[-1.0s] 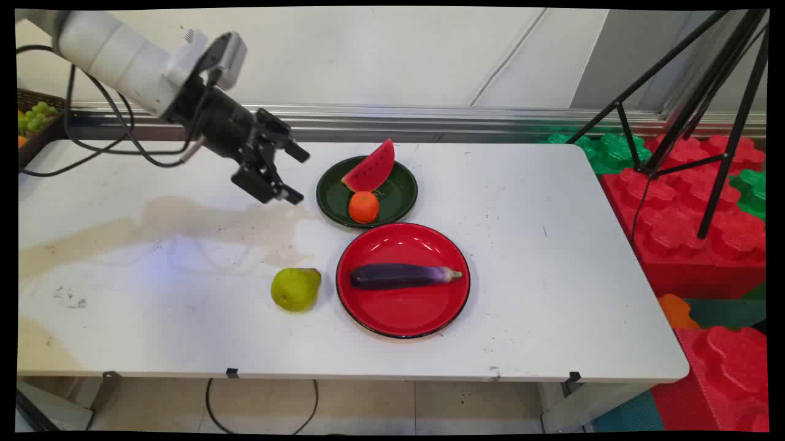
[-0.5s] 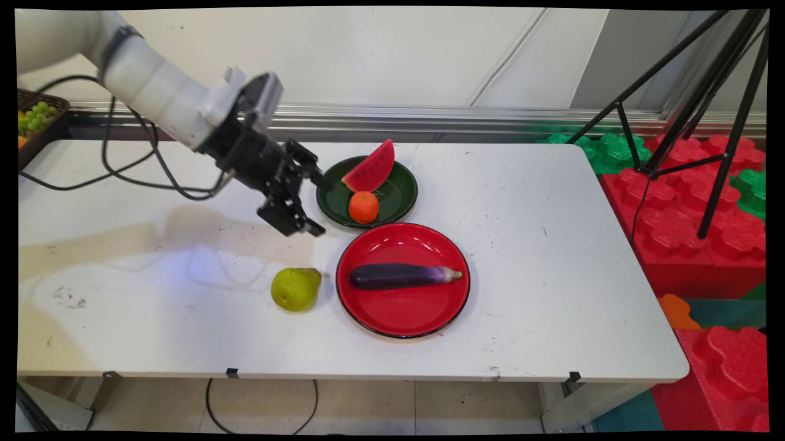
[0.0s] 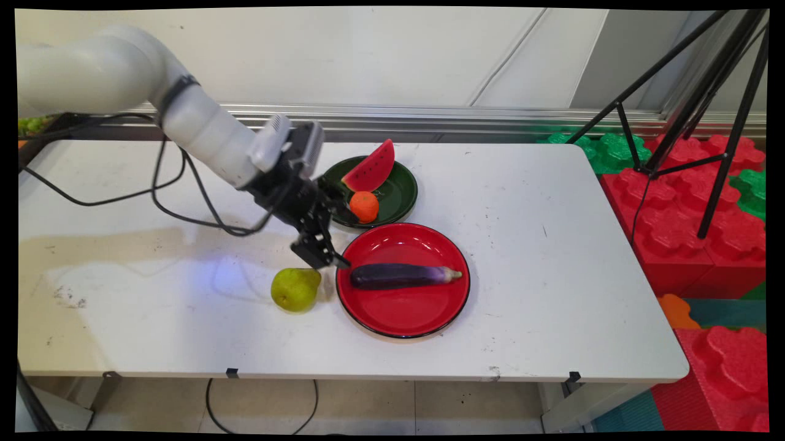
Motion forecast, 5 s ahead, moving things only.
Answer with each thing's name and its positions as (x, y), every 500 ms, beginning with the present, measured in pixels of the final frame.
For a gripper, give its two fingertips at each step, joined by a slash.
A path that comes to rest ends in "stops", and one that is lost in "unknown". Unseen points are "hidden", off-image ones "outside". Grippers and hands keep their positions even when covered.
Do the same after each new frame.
purple eggplant: (404, 276) (404, 276) (404, 276) (404, 277) (404, 273) (396, 255) (378, 241) (337, 233) (294, 222) (262, 219) (254, 222)
black robot gripper: (348, 266)/(356, 219) (361, 285)/(371, 241) (372, 294)/(379, 251) (376, 285)/(379, 261) (375, 281)/(378, 258) (363, 264)/(367, 240) (343, 251)/(347, 227) (307, 244)/(310, 219) (264, 232)/(268, 209) (236, 228)/(241, 205) (229, 230)/(234, 208)

